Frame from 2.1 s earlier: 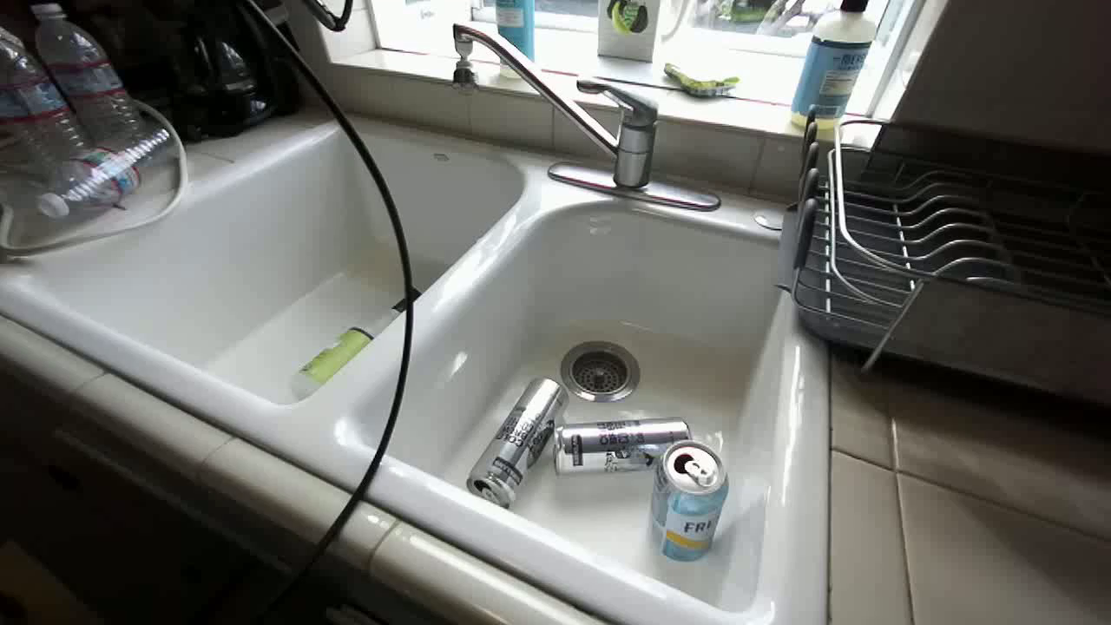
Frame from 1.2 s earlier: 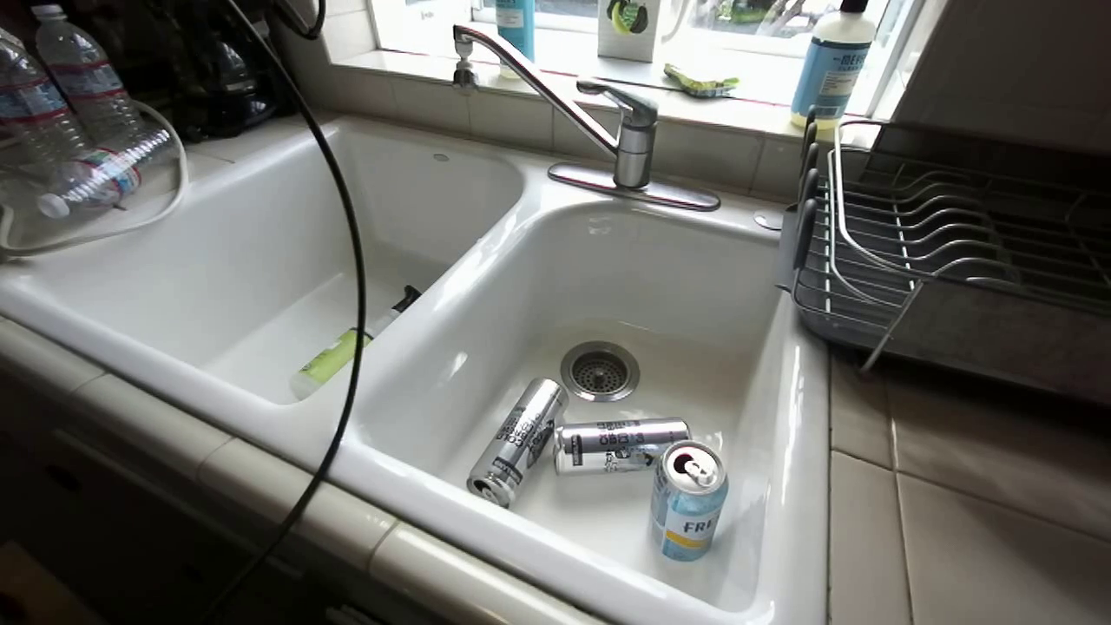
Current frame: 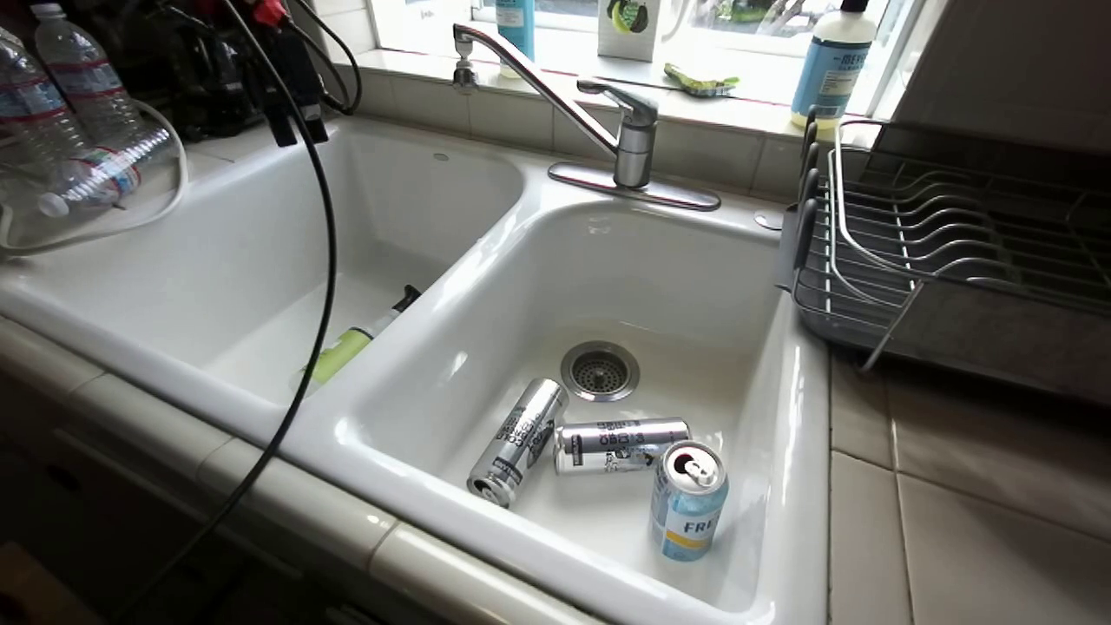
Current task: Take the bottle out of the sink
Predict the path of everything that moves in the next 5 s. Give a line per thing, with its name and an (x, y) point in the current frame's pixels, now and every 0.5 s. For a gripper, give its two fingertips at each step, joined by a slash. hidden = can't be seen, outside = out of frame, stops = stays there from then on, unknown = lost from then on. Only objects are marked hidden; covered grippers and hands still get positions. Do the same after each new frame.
spray bottle with green label: (356, 342) (356, 342) (356, 342) (356, 342) (356, 342) (356, 342) (356, 342) (359, 339) (368, 332) (373, 302) (378, 258)
gripper: (321, 142)/(293, 145) (364, 198)/(343, 196) (388, 225)/(358, 217) (402, 261)/(360, 254) (405, 275)/(359, 269) (414, 292)/(369, 285) (423, 314)/(379, 306) (421, 311)/(394, 306) (416, 301)/(400, 298) (417, 264)/(401, 259) (413, 206)/(396, 200)

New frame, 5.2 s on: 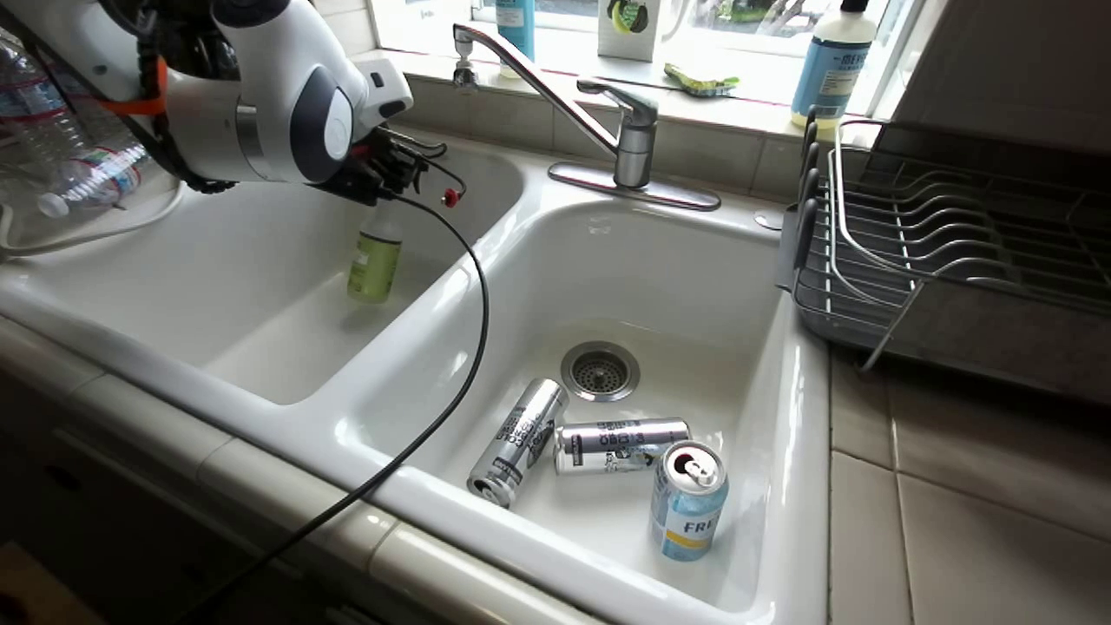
spray bottle with green label: (380, 240) (352, 179) (334, 116) (326, 88) (335, 35) (362, 3) (389, 0) (415, 5) (424, 7) stops
gripper: (405, 183)/(387, 176) (367, 116)/(346, 110) (337, 25)/(312, 21) (328, 14)/(303, 11) outside outside outside outside outside outside outside

